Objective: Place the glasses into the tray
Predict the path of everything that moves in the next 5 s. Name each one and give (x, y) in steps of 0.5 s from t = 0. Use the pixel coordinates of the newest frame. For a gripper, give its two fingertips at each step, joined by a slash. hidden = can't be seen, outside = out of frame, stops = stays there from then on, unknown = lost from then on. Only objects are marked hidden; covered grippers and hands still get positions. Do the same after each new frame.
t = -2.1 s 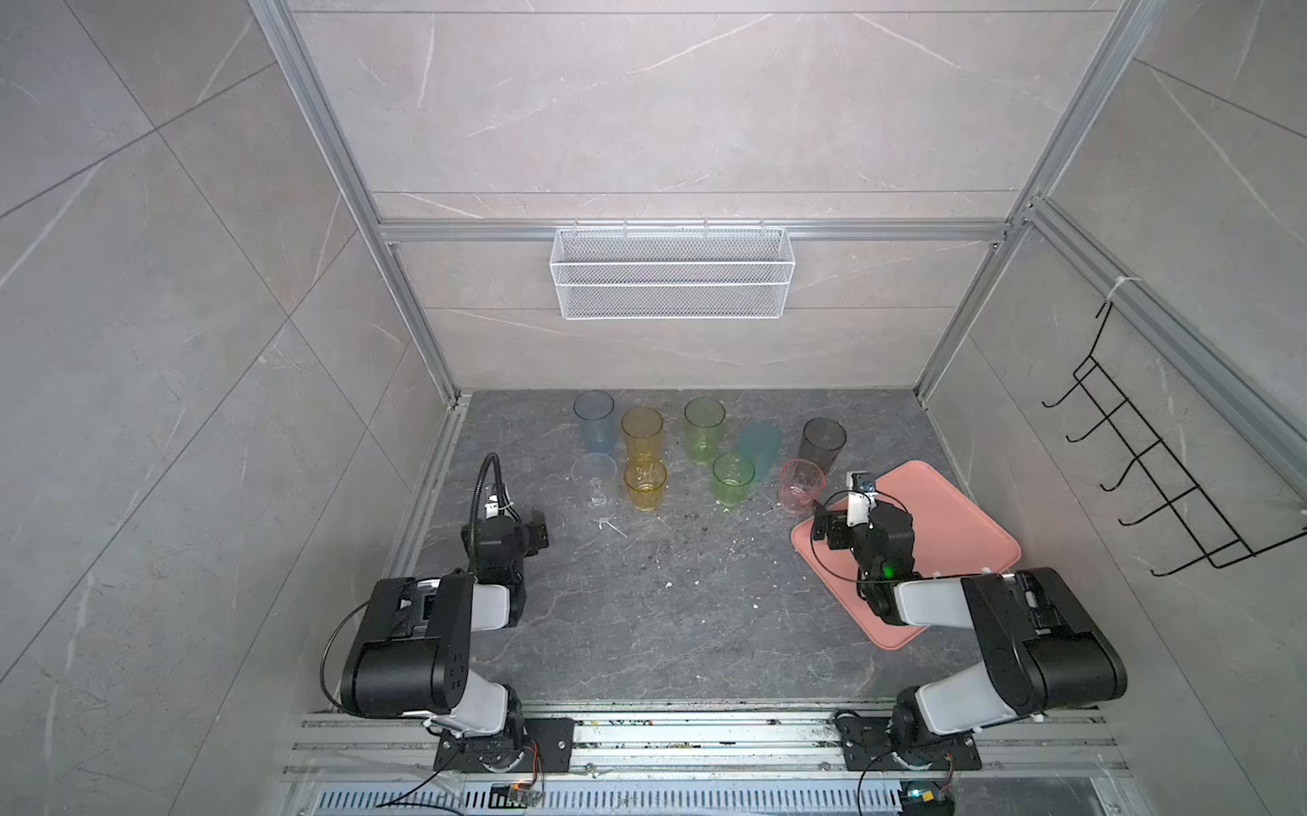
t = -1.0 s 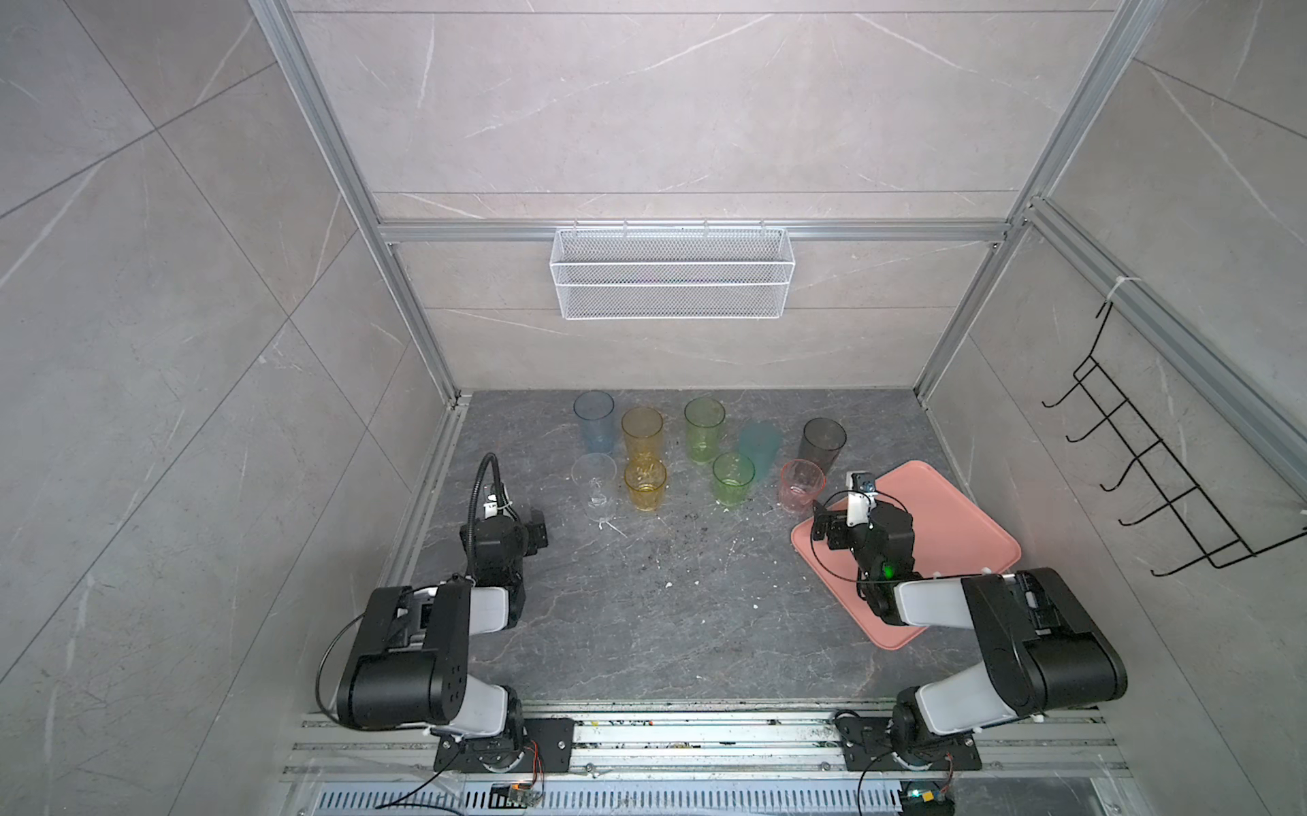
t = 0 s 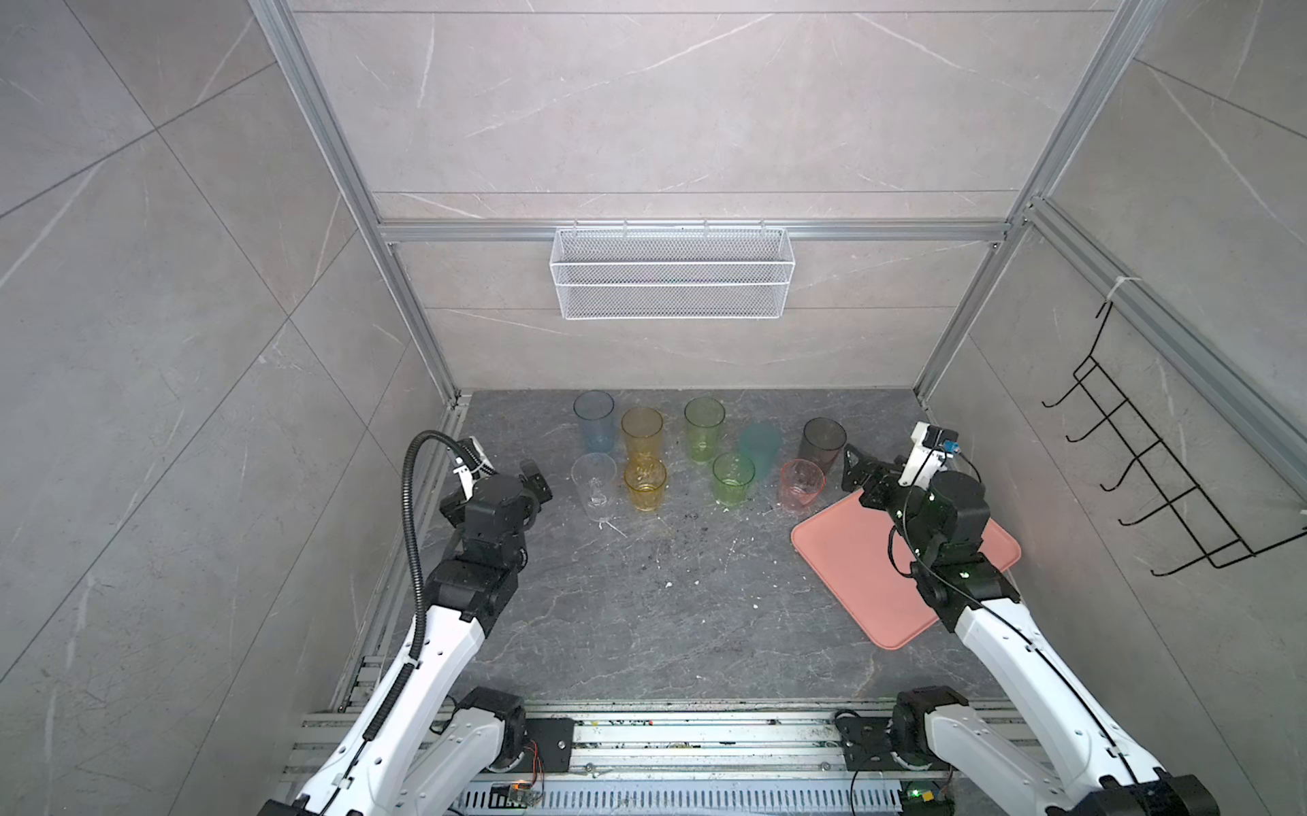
pink tray: (905, 551) (905, 551) (905, 551) (905, 551) (905, 551) (905, 551) (905, 551) (905, 552) (898, 568) (864, 612) (801, 608)
left gripper: (457, 477)/(533, 463) (592, 490)/(637, 504) (714, 511)/(735, 540) (793, 523)/(802, 565) (833, 539)/(834, 587) (838, 561)/(837, 601) (840, 570)/(838, 603) (840, 582)/(838, 600) (825, 582)/(823, 598) (776, 577)/(772, 592) (713, 573)/(709, 588)
right gripper: (847, 449)/(895, 459) (837, 443)/(874, 457) (836, 459)/(842, 490) (855, 471)/(849, 495) (862, 475)/(852, 498) (862, 475)/(852, 498) (859, 475)/(849, 498) stops

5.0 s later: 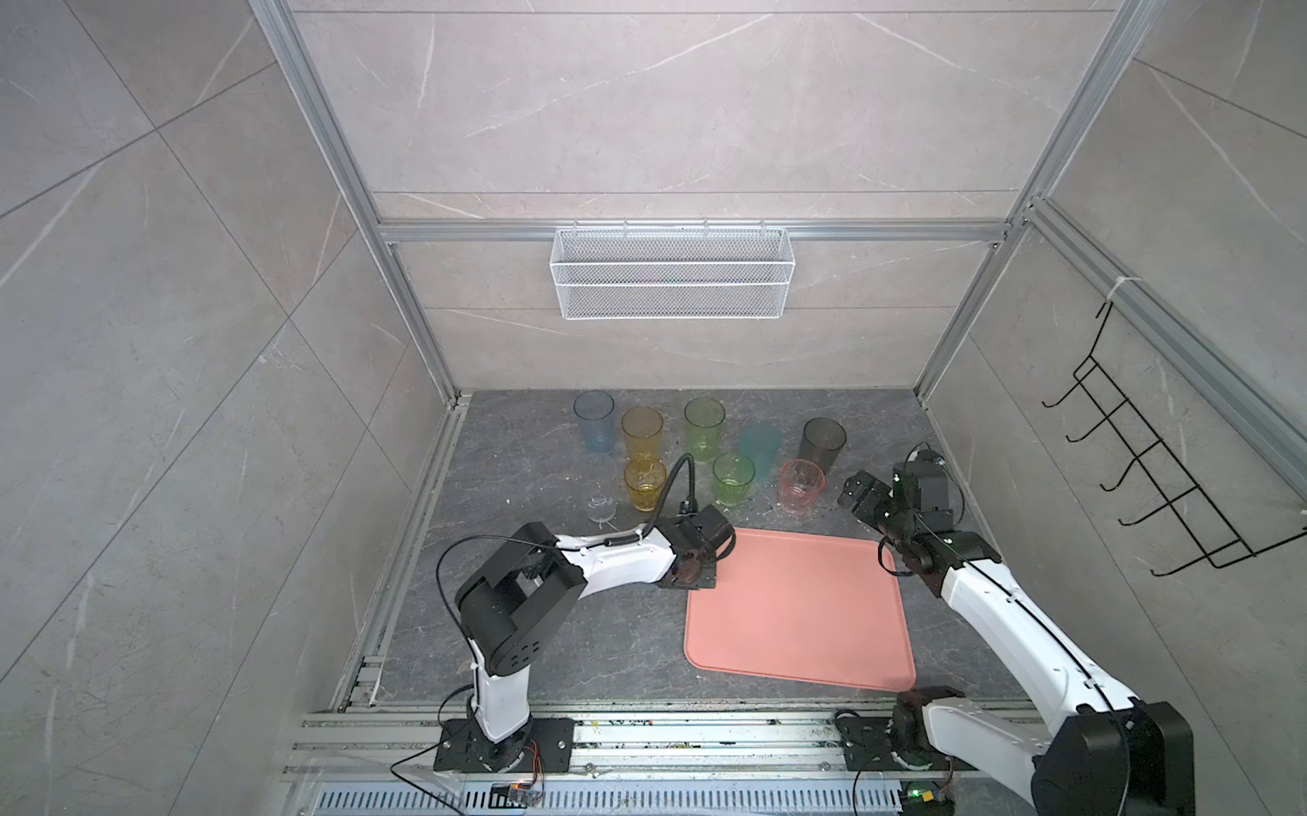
pink tray: (801, 608) (747, 602) (719, 605) stops
left gripper: (713, 573)/(709, 588) (662, 575)/(658, 589) (633, 578)/(629, 592) (614, 566)/(615, 577) (581, 533)/(596, 534) (558, 501)/(583, 493) (570, 482)/(593, 470) (575, 478)/(595, 466) (577, 481)/(594, 470) (578, 483)/(591, 473) (572, 490)/(584, 483)
right gripper: (850, 477)/(839, 500) (847, 478)/(836, 501) (845, 479)/(835, 502) (834, 479)/(828, 503) (806, 479)/(811, 507) (771, 486)/(786, 517) (734, 507)/(755, 540) (724, 513)/(744, 546) stops

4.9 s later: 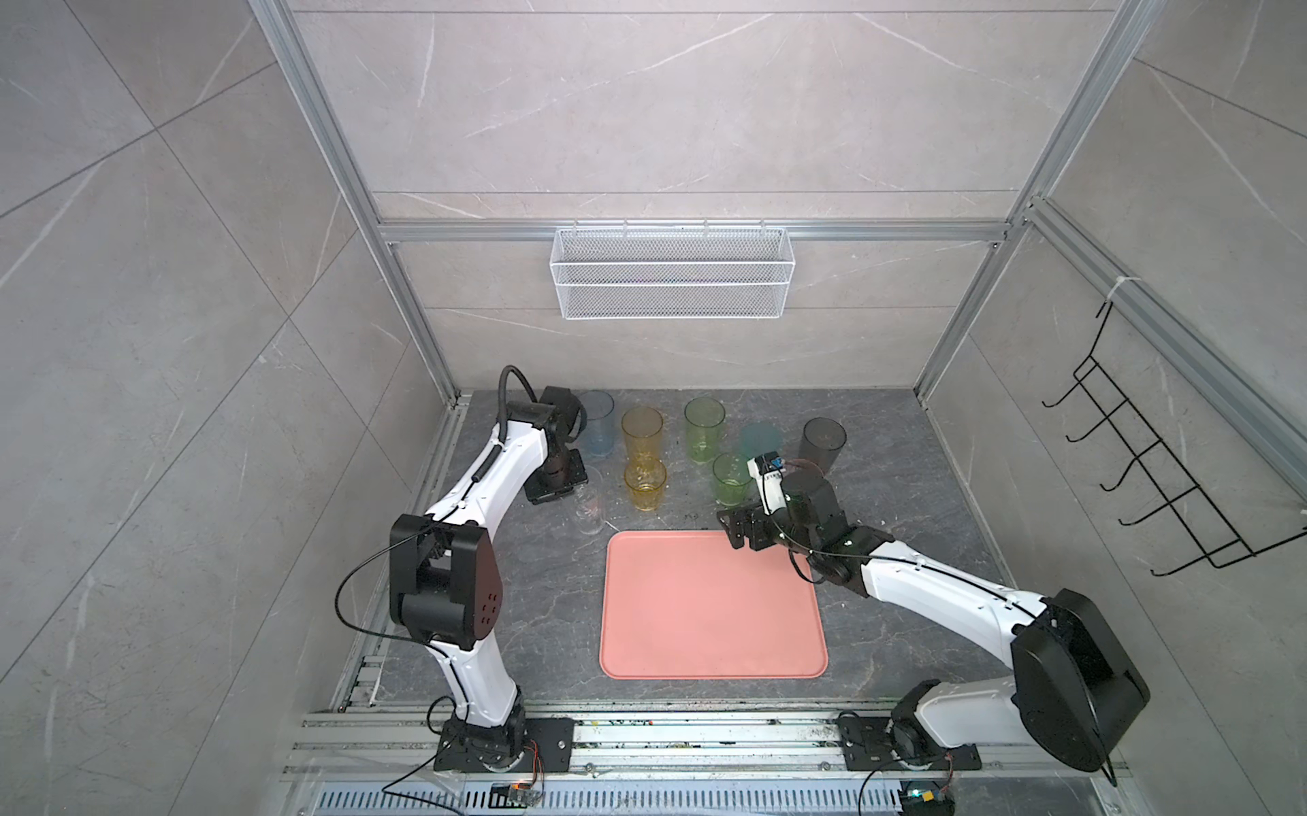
clear glass: (590, 488) (590, 514) (619, 528) stops
left gripper: (572, 488)/(584, 479) (574, 502)/(586, 496) (604, 514)/(617, 510) (613, 514)/(625, 510) (617, 514)/(629, 510) (617, 516)/(631, 512) (602, 497)/(622, 491) (582, 464)/(603, 457) (572, 438)/(594, 427) (575, 419)/(598, 407) (578, 414)/(600, 402)

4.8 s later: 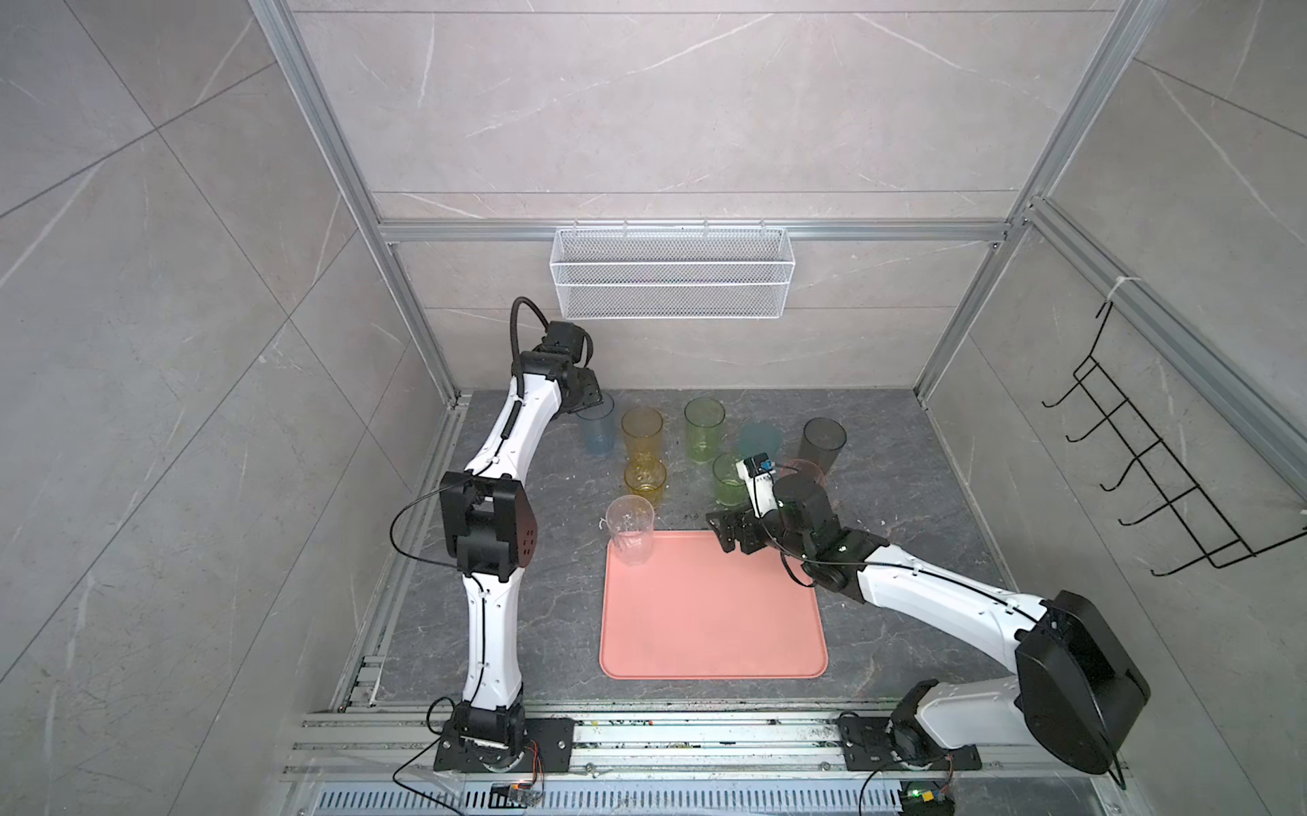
tall blue glass: (594, 420) (594, 420) (594, 420) (596, 420) (595, 417) (593, 421) (578, 426) (560, 439) (553, 487) (557, 533) (567, 564)
left gripper: (580, 412)/(602, 400) (575, 418)/(597, 406) (572, 422)/(592, 410) (577, 419)/(591, 410) (576, 417)/(589, 408) (576, 419)/(588, 411) (562, 425)/(574, 417) (544, 437)/(556, 429) (536, 484)/(548, 476) (540, 531)/(553, 524) (549, 562)/(563, 556)

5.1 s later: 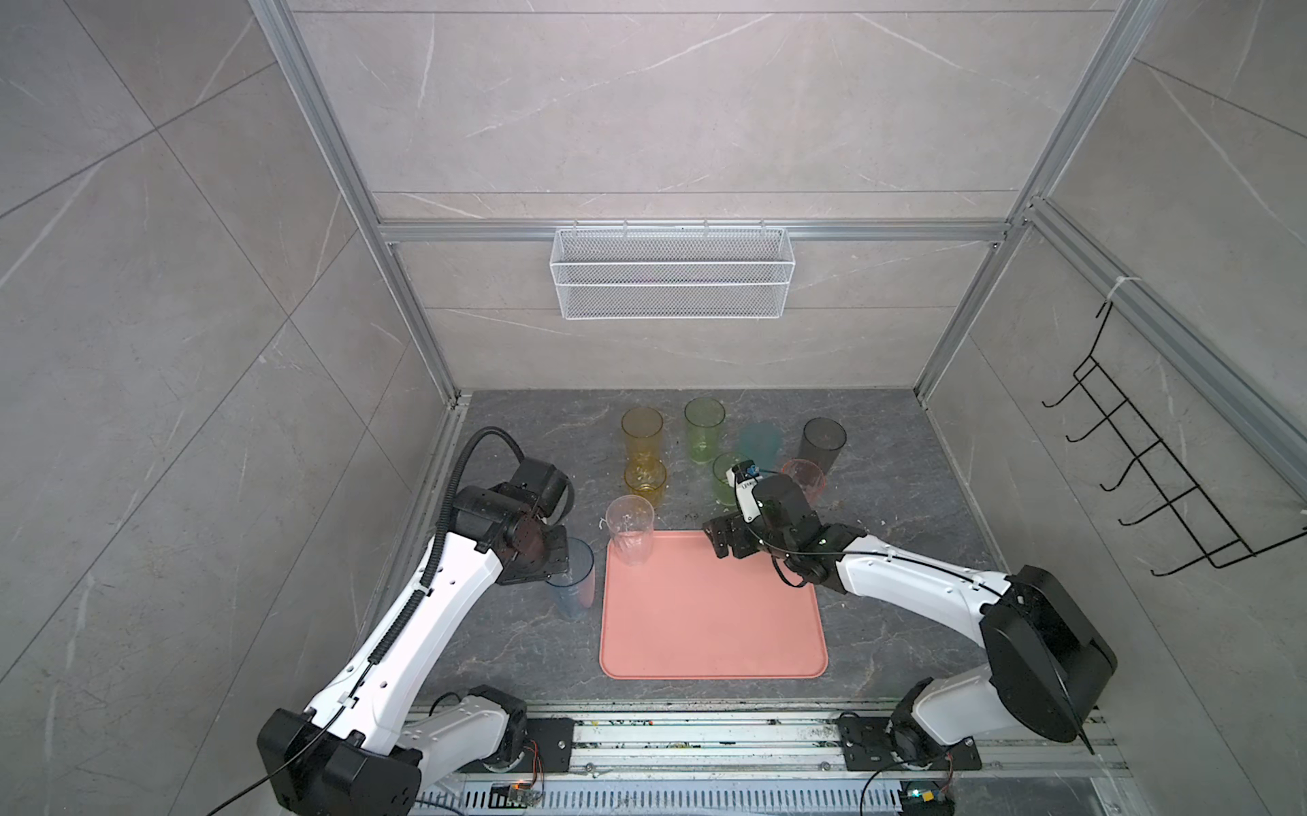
tall blue glass: (570, 571) (588, 575) (607, 576) (625, 577) stops
left gripper: (551, 569)/(566, 563) (569, 571)/(584, 565) (589, 570)/(602, 565) (607, 569)/(619, 565) (611, 568)/(624, 563) (615, 565)/(627, 561) (615, 567)/(627, 562) (611, 568)/(628, 564) (606, 554)/(628, 550) (600, 505)/(626, 501) (602, 458)/(627, 454)

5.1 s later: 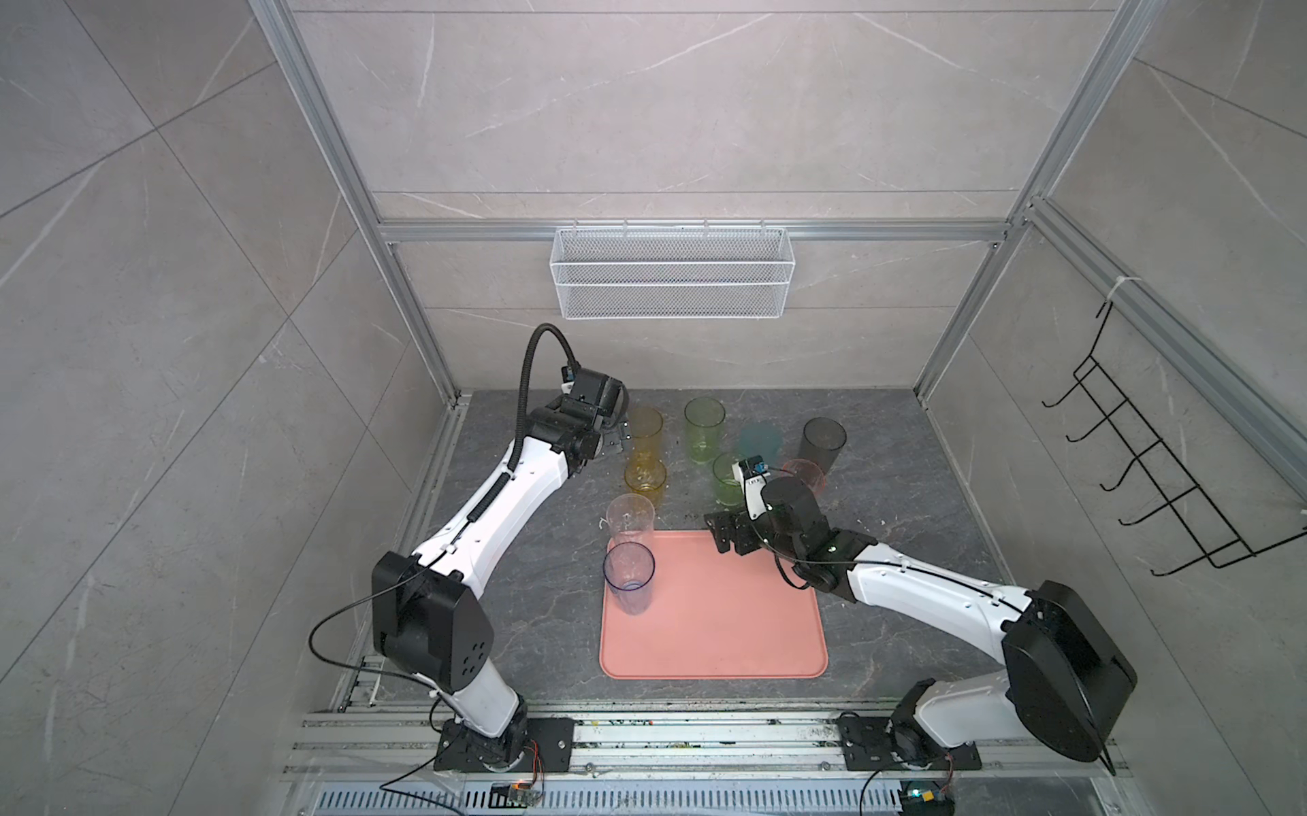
tall amber glass: (643, 435) (643, 435) (643, 435) (643, 435) (643, 435) (647, 435) (646, 431) (636, 430) (609, 426) (578, 449) (545, 488)
left gripper: (602, 453)/(627, 449) (623, 435)/(649, 424) (635, 435)/(662, 424) (631, 436)/(655, 426) (627, 438)/(648, 428) (632, 437)/(646, 428) (630, 435)/(642, 427) (620, 436)/(632, 428) (592, 437)/(604, 428) (560, 461)/(574, 451) (527, 502)/(543, 492)

